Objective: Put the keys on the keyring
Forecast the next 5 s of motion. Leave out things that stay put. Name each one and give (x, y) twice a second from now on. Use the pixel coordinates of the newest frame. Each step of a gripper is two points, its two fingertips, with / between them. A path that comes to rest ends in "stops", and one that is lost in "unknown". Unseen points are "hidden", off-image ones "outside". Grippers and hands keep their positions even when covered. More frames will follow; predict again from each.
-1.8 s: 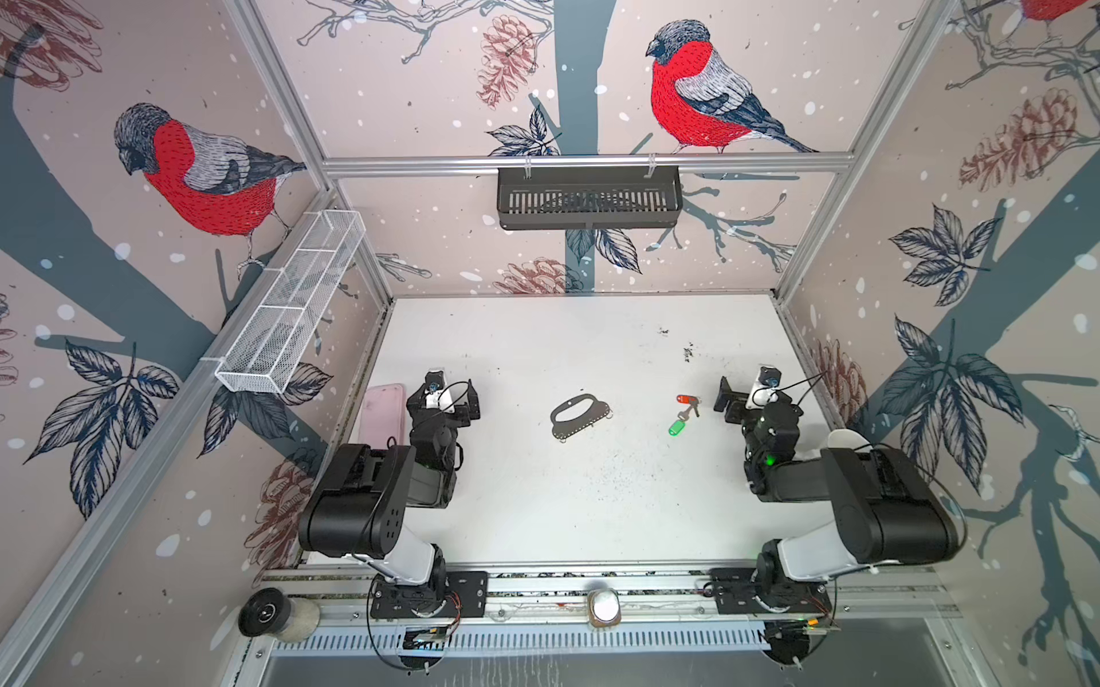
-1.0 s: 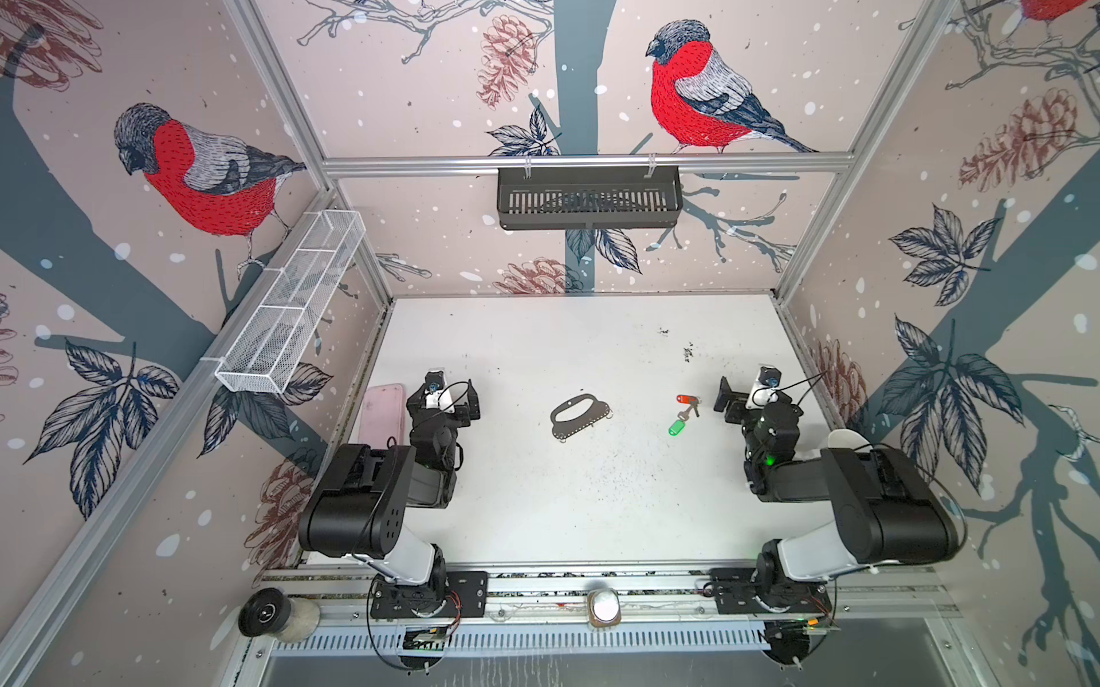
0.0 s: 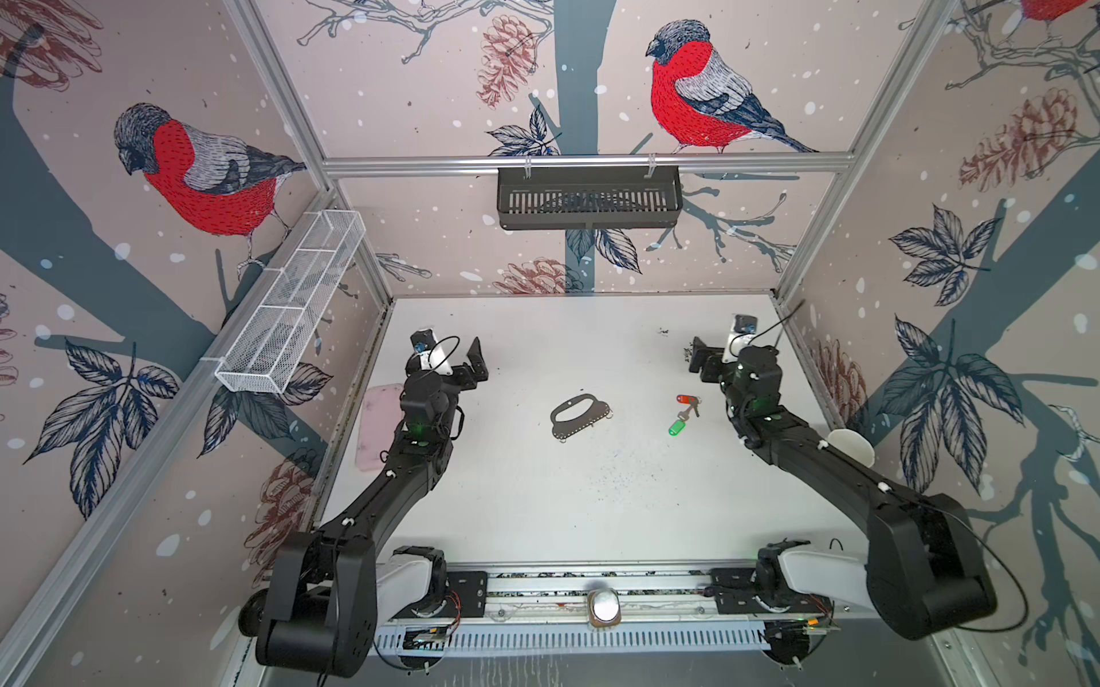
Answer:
robot's left gripper: (436, 347)/(478, 341) (464, 389)/(502, 383) (477, 400)/(513, 394) (478, 401)/(515, 395) (481, 401)/(517, 395) (485, 400)/(519, 395) (504, 394)/(534, 395) (534, 388)/(562, 401) (557, 391)/(576, 411) (570, 402)/(580, 417) (575, 408)/(583, 422)
robot's right gripper: (696, 340)/(735, 343) (613, 406)/(634, 400) (580, 421)/(597, 415) (587, 425)/(599, 421) (590, 423)/(595, 422) (595, 418)/(595, 418) (593, 407)/(594, 406) (584, 400)/(584, 400) (588, 412)/(588, 412) (589, 420)/(589, 419) (588, 422)/(588, 422)

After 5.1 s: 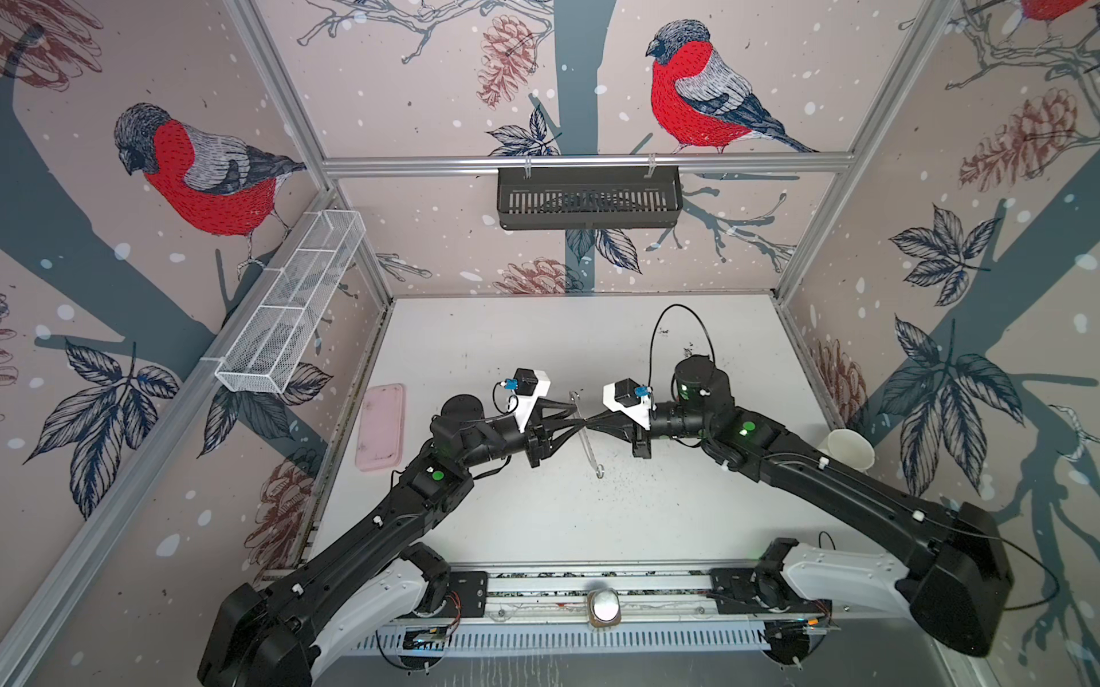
metal keyring plate with small rings: (586, 433) (584, 433) (584, 433) (579, 430) (567, 423) (557, 414) (560, 414) stops
robot's left gripper: (577, 408)/(584, 422) (580, 413)/(585, 422) (585, 420)/(585, 421) (579, 415)/(579, 416) (561, 402)/(561, 402) (551, 397)/(552, 397) (557, 395)/(557, 395) stops
robot's right gripper: (588, 423)/(588, 423) (587, 425)/(587, 425) (587, 424)/(587, 424) (592, 423)/(593, 412) (613, 407)/(618, 393) (680, 384)/(697, 383) (686, 406)/(700, 409) (674, 411)/(686, 413) stops

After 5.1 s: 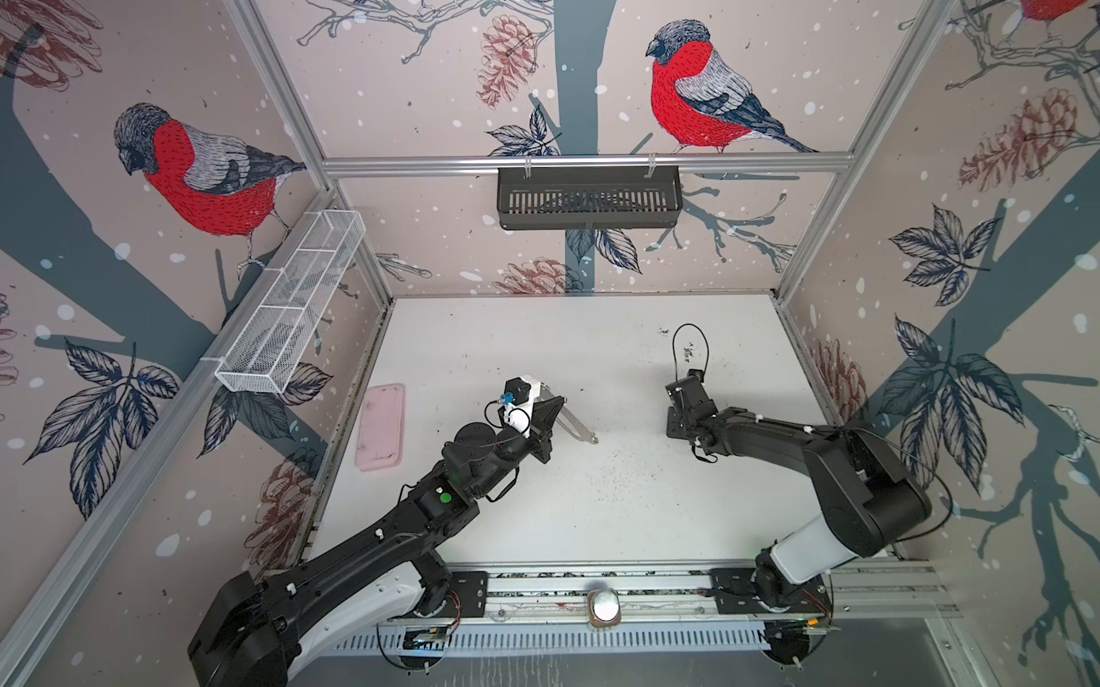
metal keyring plate with small rings: (569, 417) (568, 417) (571, 414) (580, 415) (587, 416) (596, 424) stops
key with green tag: hidden hidden (663, 390) (639, 398) (619, 414) (609, 414) (603, 414) stops
robot's left gripper: (562, 399)/(563, 399) (564, 397)/(564, 397) (566, 395)/(567, 395) (574, 398)/(575, 398) (587, 401)/(587, 402) (596, 409)/(596, 410) (596, 412)/(597, 413) (595, 413)/(595, 414) stops
robot's right gripper: (681, 418)/(684, 418) (681, 413)/(682, 413) (665, 381)/(665, 381) (640, 397)/(640, 397) (620, 411)/(620, 411) (609, 416)/(609, 416) (605, 413)/(605, 413) stops

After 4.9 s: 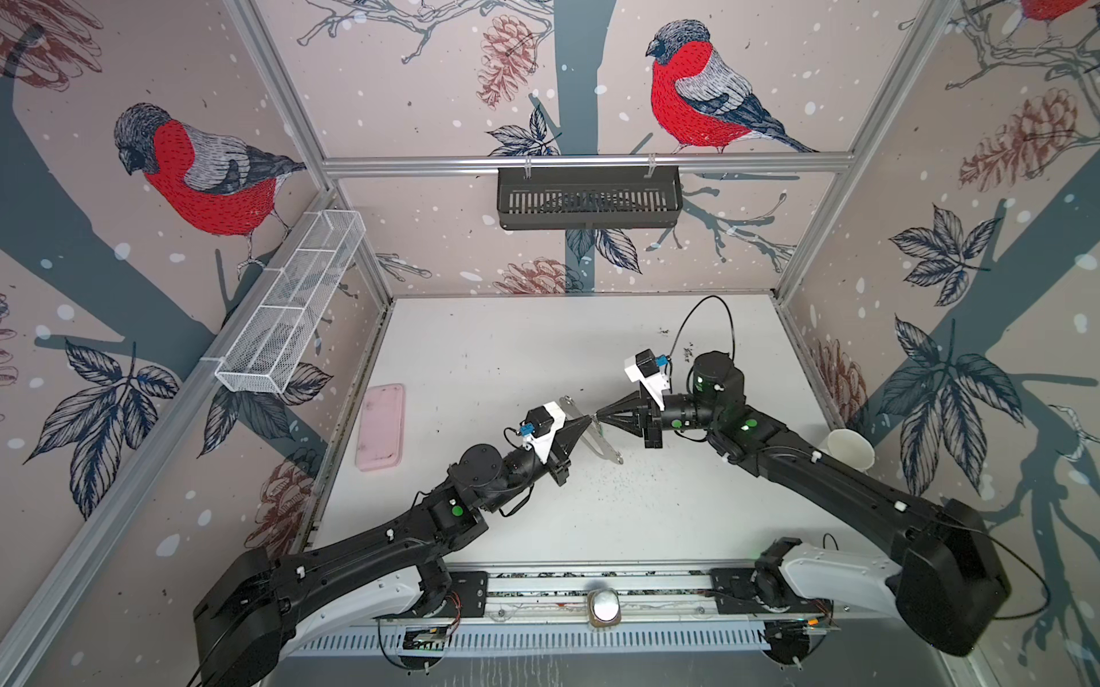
robot's right gripper: (600, 415)/(600, 414) (598, 416)/(598, 416) (603, 416)/(605, 405) (619, 401)/(620, 399) (609, 409)/(609, 409) (601, 414)/(601, 414) (592, 418)/(592, 418) (592, 422)/(595, 411) (604, 418)/(609, 405) (601, 416)/(604, 408) (599, 414)/(601, 410)

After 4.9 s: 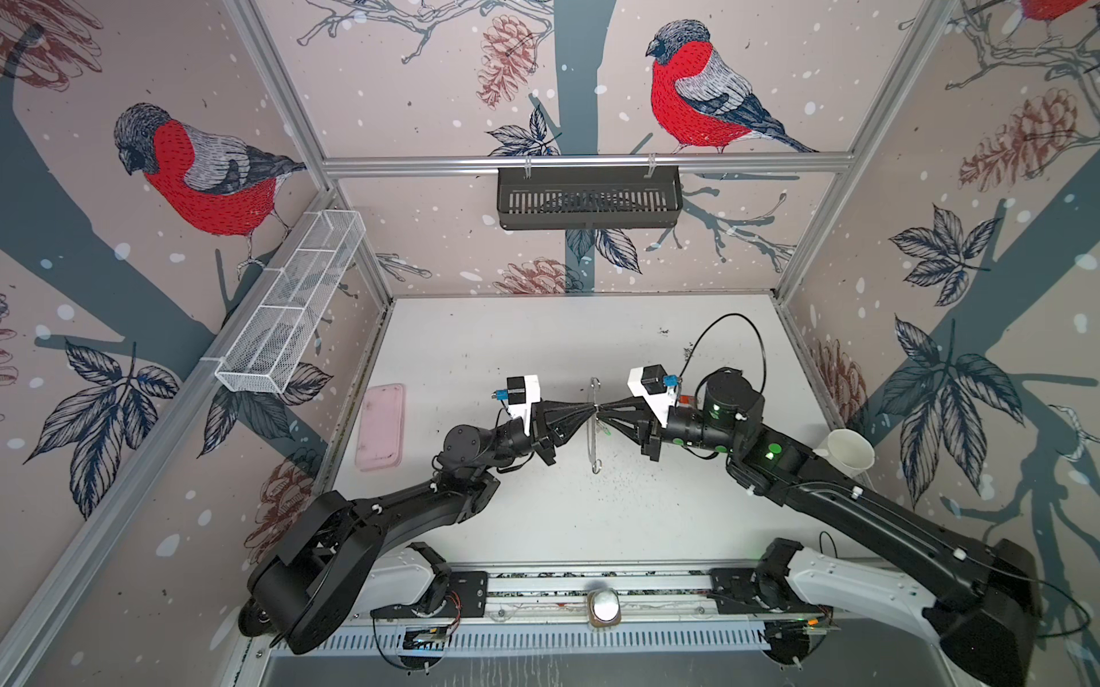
robot's left gripper: (594, 407)/(594, 407) (594, 406)/(594, 407) (594, 404)/(594, 405) (594, 403)/(595, 404) (596, 404)/(597, 405) (595, 402)/(595, 402) (577, 392)/(579, 396) (572, 381)/(573, 382) (584, 398)/(585, 400) (592, 398)/(595, 407) (599, 401)/(601, 407)

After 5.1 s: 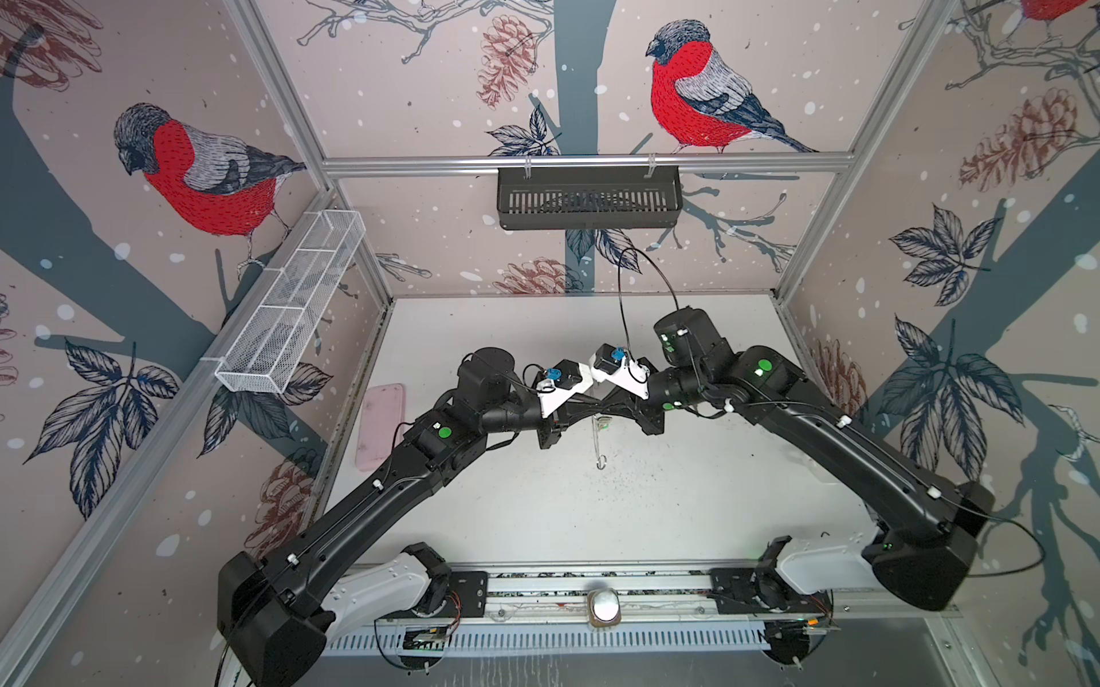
metal keyring plate with small rings: (596, 423) (598, 424) (593, 417) (588, 410) (586, 405) (572, 407) (567, 410) (581, 414) (584, 410) (584, 410) (572, 413)
key with green tag: (603, 419) (607, 421) (602, 412) (596, 404) (591, 397) (588, 402) hidden hidden (591, 402) stops
robot's left gripper: (599, 403)/(601, 407) (600, 405)/(600, 406) (591, 403)/(591, 404) (582, 390)/(582, 390) (582, 385)/(583, 386) (584, 388)/(585, 388) stops
robot's right gripper: (598, 409)/(598, 409) (600, 411)/(600, 411) (608, 417)/(611, 406) (607, 402)/(611, 394) (593, 401)/(596, 395) (580, 404)/(581, 402) (570, 411)/(570, 411) (584, 411)/(590, 400) (589, 409)/(601, 392) (587, 405)/(595, 394) (578, 411)/(579, 409)

